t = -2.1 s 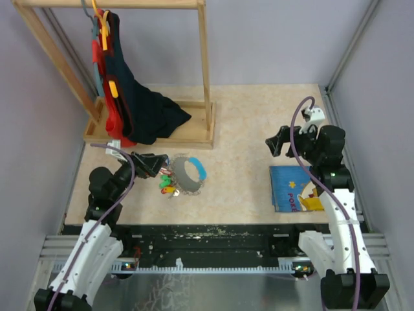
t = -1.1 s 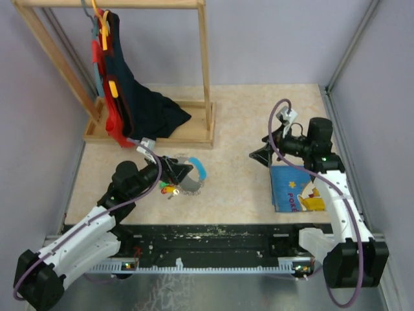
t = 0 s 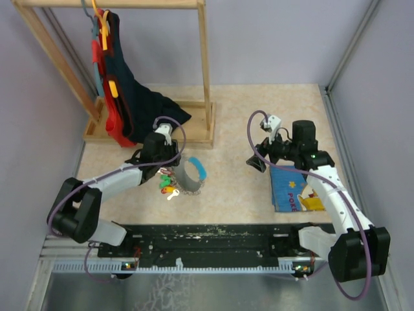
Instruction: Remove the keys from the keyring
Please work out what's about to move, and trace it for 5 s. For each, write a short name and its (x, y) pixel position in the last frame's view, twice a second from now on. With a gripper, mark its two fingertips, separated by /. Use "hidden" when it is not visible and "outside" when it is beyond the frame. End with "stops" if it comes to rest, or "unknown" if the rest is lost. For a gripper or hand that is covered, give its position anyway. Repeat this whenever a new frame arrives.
robot's left gripper: (170, 155)/(179, 156) (169, 162)/(173, 163) (168, 167)/(173, 167) (167, 170)/(172, 169) (170, 171)/(173, 170) (173, 171)/(175, 170) (173, 170)/(176, 168) (169, 167)/(172, 165) (168, 165)/(174, 164) (166, 163)/(169, 162) (169, 164)/(169, 163)
robot's right gripper: (246, 162)/(258, 147) (246, 163)/(258, 149) (246, 163)/(257, 149) (246, 163)/(257, 149) (244, 166)/(255, 151) (241, 168)/(251, 153) stops

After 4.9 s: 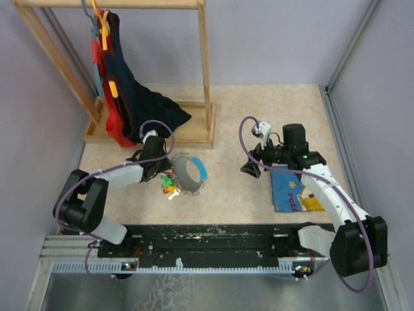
large metal keyring with blue handle: (189, 174) (192, 176) (204, 181) (207, 184) (212, 187) (216, 191) (218, 192) (219, 193) (220, 194) (220, 197) (219, 200)
key with blue tag: hidden hidden (197, 164) (204, 167) (211, 169) (218, 171) (220, 172) (221, 173) (222, 174) (221, 176) (219, 177)
keys with red, green and yellow tags: (169, 184) (171, 184) (181, 183) (187, 183) (192, 184) (198, 185) (199, 186) (200, 187) (200, 188) (200, 191) (200, 193)
robot's left gripper: (168, 164)/(169, 163) (173, 163)/(173, 163) (190, 162)/(190, 162) (203, 162)/(203, 162) (213, 165)/(213, 165) (216, 167)/(216, 167) (216, 167)/(216, 167) (217, 169)/(217, 169) (218, 170)/(218, 170) stops
robot's right gripper: (240, 169)/(250, 155) (240, 169)/(249, 155) (234, 173)/(242, 160) (229, 175)/(234, 163) (219, 180)/(222, 167) (219, 176)/(221, 168) (220, 171)/(220, 171) (222, 172)/(222, 172) (222, 176)/(222, 174) (220, 178)/(220, 175) (219, 179)/(219, 179)

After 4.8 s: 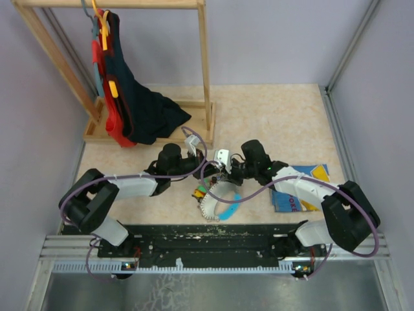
large metal keyring with blue handle: (219, 200) (219, 200) (219, 200) (220, 200) (220, 200) (220, 200) (220, 195) (219, 180) (219, 181) (220, 188) (220, 189)
key with blue tag: (219, 177) (219, 177) (219, 177) (220, 177) (220, 178) (220, 178) (220, 173) (220, 163) hidden hidden hidden
keys with red, green and yellow tags: (200, 193) (199, 194) (199, 194) (199, 193) (200, 193) (200, 193) (200, 192) (200, 181) (201, 183) (201, 192) (201, 194)
robot's left gripper: (220, 170)/(220, 170) (219, 172)/(219, 172) (219, 173)/(219, 173) (219, 175)/(219, 175) (214, 177)/(216, 179) (210, 181)/(211, 182) (208, 177)/(210, 179) (198, 175)/(202, 182) (192, 169)/(196, 176) (201, 169)/(203, 177) (204, 168)/(205, 177)
robot's right gripper: (220, 179)/(220, 178) (219, 177)/(220, 177) (220, 177)/(220, 177) (222, 178)/(222, 177) (222, 178)/(222, 178) (221, 179)/(221, 179) (220, 179)/(220, 178) (215, 157)/(214, 157) (213, 163)/(213, 163) (210, 169)/(210, 169) (207, 171)/(207, 171)

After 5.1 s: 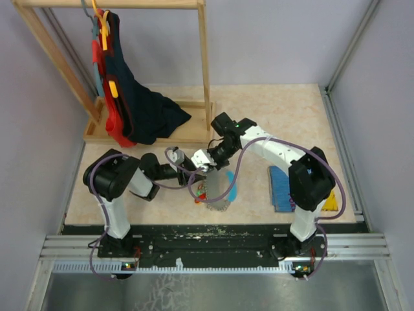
keys with red, green and yellow tags: (201, 194) (201, 195) (199, 196) (199, 196) (200, 197) (201, 199) (202, 201) stops
robot's left gripper: (205, 169)/(206, 177) (205, 172)/(205, 175) (204, 176)/(204, 176) (202, 176)/(202, 176) (202, 176)/(202, 176) (202, 179)/(202, 179) (203, 182)/(203, 183) stops

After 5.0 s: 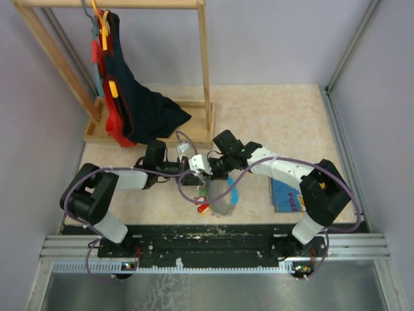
key with blue tag: (204, 179) hidden hidden hidden hidden hidden (210, 191) (208, 188) (207, 187) (206, 185) (205, 184)
robot's right gripper: (206, 180)/(206, 180) (207, 182)/(207, 182) (209, 180)/(209, 179) (207, 182)/(207, 181) (204, 185)/(204, 184) (203, 190)/(202, 187) (205, 192)/(204, 187) (204, 185)/(204, 179) (206, 185)/(206, 180) (206, 186)/(205, 182) (205, 189)/(205, 188)

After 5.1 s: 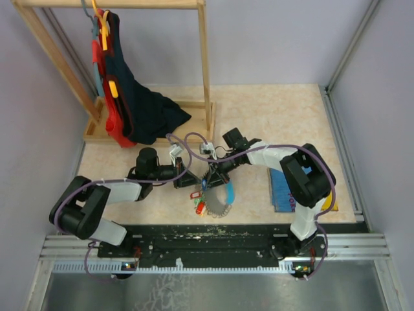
robot's right gripper: (205, 189)/(205, 189) (204, 188)/(204, 188) (208, 186)/(207, 180) (207, 185)/(205, 178) (206, 187)/(205, 184) (205, 186)/(205, 185) (205, 182)/(204, 182) (205, 183)/(205, 183) (205, 182)/(205, 182) (204, 180)/(204, 180) (202, 178)/(202, 178)

